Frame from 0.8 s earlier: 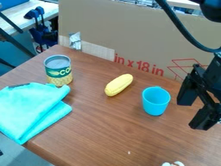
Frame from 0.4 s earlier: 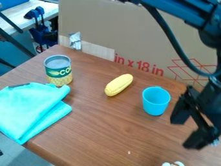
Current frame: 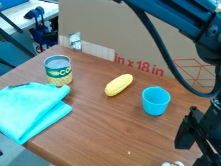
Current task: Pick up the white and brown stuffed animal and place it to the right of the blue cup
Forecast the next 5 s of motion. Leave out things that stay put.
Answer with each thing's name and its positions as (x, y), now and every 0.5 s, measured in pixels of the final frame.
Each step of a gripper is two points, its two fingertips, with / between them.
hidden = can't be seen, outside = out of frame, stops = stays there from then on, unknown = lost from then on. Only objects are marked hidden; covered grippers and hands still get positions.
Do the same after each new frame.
white and brown stuffed animal: (173, 165) (173, 165) (170, 165) (166, 165) (167, 165) (159, 157) (151, 149) (164, 132) (194, 122) (191, 123) (187, 119)
black robot gripper: (181, 147)/(196, 165) (186, 163)/(201, 165) (176, 165)/(191, 165) (176, 165)/(187, 165) (180, 165)/(185, 165) (174, 156)/(179, 159) (168, 147)/(174, 153) (180, 127)/(187, 134) (209, 115)/(216, 122) (204, 117)/(212, 126) (198, 107)/(210, 125)

